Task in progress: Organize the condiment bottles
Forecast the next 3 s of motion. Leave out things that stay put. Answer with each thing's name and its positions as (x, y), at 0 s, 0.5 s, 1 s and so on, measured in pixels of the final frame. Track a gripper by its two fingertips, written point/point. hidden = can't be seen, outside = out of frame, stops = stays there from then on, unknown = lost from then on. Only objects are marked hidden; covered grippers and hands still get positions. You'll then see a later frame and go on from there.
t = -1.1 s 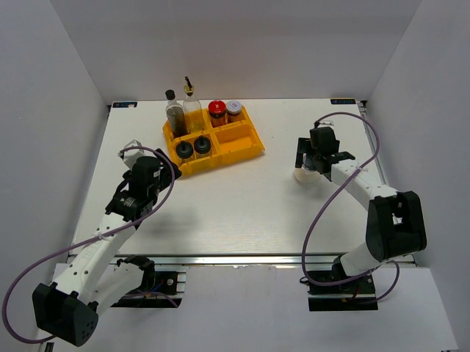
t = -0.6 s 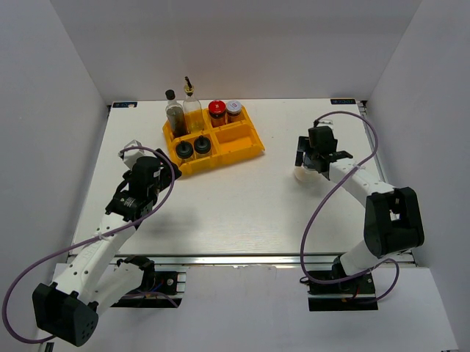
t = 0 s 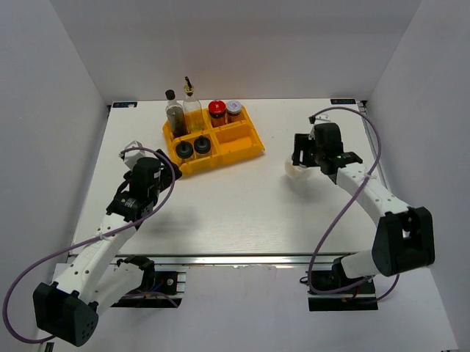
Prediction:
clear glass jar with silver rim: (298, 164) (254, 162) (248, 141) (240, 129) hidden (233, 138) (233, 138)
robot's left gripper: (155, 179)/(176, 166) (156, 180)/(176, 167) (154, 180)/(175, 167) (153, 180)/(174, 167) (153, 180)/(173, 166) (152, 182)/(172, 168) (139, 173)/(159, 156)
robot's right gripper: (293, 157)/(312, 156) (251, 159)/(261, 146) (239, 135)/(257, 128) (233, 120)/(251, 118) (225, 134)/(243, 133) (222, 130)/(243, 130) (270, 120)/(295, 123)

